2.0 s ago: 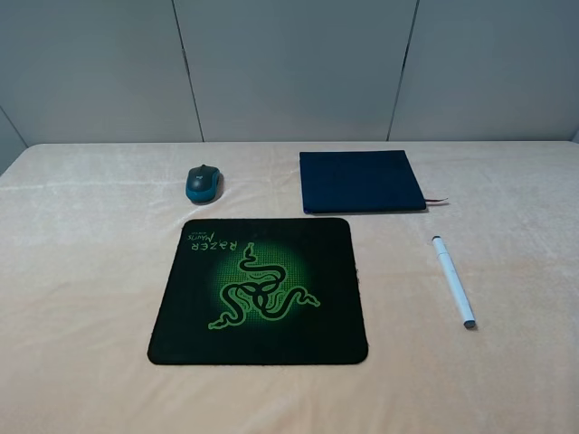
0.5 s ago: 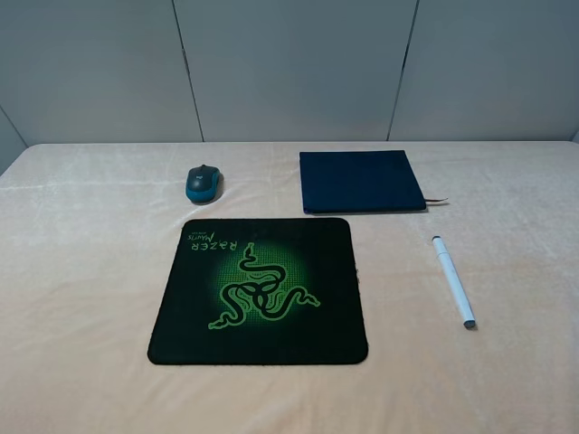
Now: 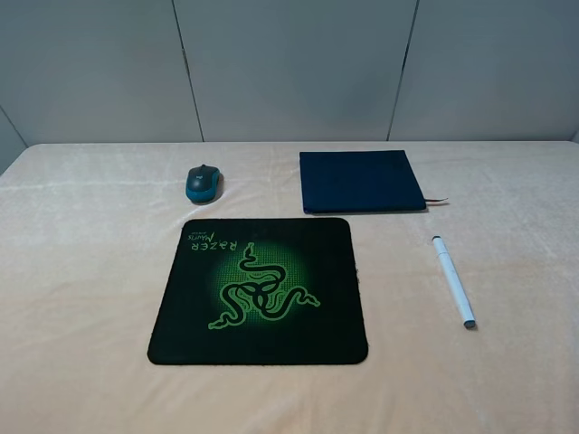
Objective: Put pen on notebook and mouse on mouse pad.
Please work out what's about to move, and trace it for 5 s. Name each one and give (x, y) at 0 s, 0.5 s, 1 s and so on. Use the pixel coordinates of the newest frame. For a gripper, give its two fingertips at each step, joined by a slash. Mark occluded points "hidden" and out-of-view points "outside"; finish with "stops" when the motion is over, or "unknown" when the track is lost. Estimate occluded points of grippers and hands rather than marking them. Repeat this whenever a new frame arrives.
right gripper: outside (514, 208)/(577, 196) (460, 253)/(535, 232) (433, 275)/(498, 257) (424, 272)/(487, 255) (421, 275)/(483, 259) (418, 270)/(480, 254) (416, 268)/(477, 251) (414, 287)/(472, 269) (429, 283)/(460, 274) (438, 281)/(451, 276)

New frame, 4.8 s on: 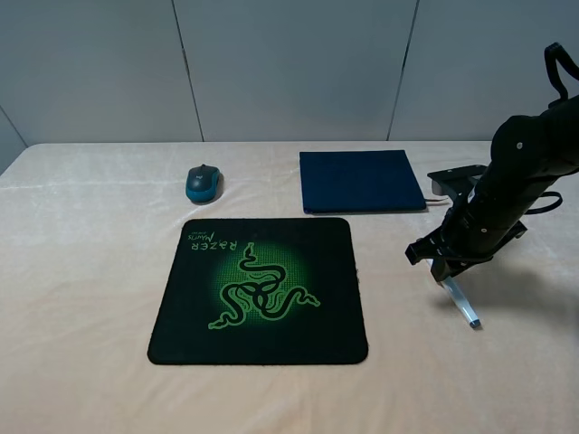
white marker pen: (449, 286) (449, 286) (444, 247) (434, 204) (411, 169) (393, 163) (385, 172) (377, 180) stops
right gripper: (438, 280)/(451, 276) (438, 281)/(451, 277) (433, 244)/(448, 240) (423, 201)/(438, 198) (400, 166)/(415, 164) (384, 160)/(398, 158) (376, 168)/(390, 166) (369, 175)/(383, 173) (364, 148)/(394, 146) (359, 122)/(406, 120) (376, 113)/(436, 111)

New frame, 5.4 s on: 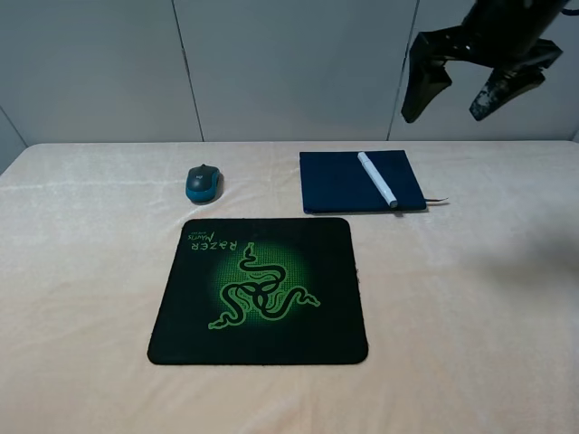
right gripper: (408, 121)/(477, 118) (482, 192)/(551, 183) (534, 241)/(577, 231) outside outside outside outside outside outside outside outside

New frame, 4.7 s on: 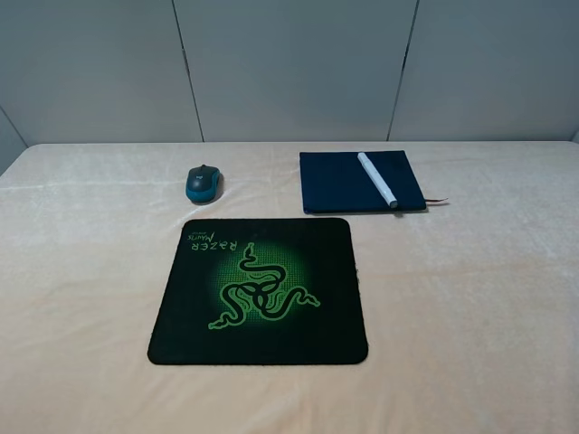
left gripper: outside outside outside (0, 119)/(51, 109) (39, 129)/(119, 124) (123, 137)/(192, 133) (148, 157)/(213, 157) (155, 168)/(216, 169) (163, 178)/(220, 179) (163, 186)/(219, 185) (169, 189)/(214, 189)

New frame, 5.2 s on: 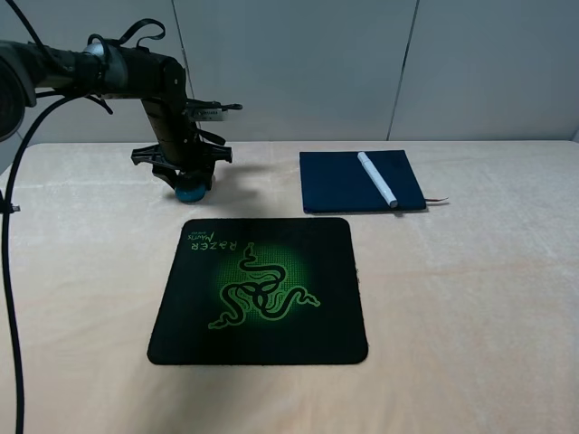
blue and grey mouse: (191, 184) (189, 174) (185, 151) (222, 149) (240, 185) (234, 232) (240, 252) (247, 272) (251, 283) stops
left gripper: (175, 189)/(209, 189) (172, 179)/(208, 179) (169, 156)/(207, 157) (204, 152)/(244, 156) (221, 185)/(262, 196) (215, 229)/(254, 247) (215, 246)/(261, 268) (215, 262)/(269, 287) (209, 258)/(272, 286) (195, 224)/(268, 251) (180, 190)/(263, 217)

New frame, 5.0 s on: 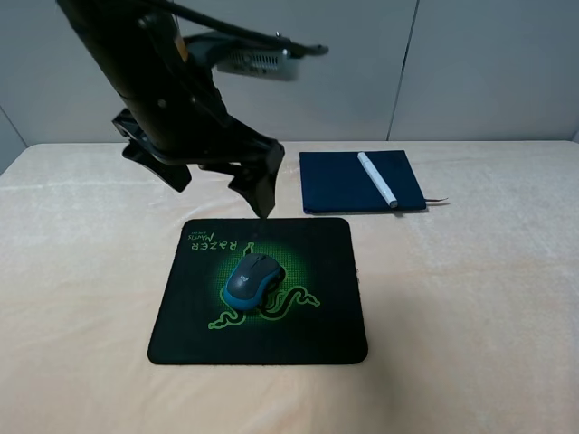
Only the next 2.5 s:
left gripper: (180, 190)/(263, 217) (113, 142)/(205, 170) (26, 128)/(114, 159) outside outside outside

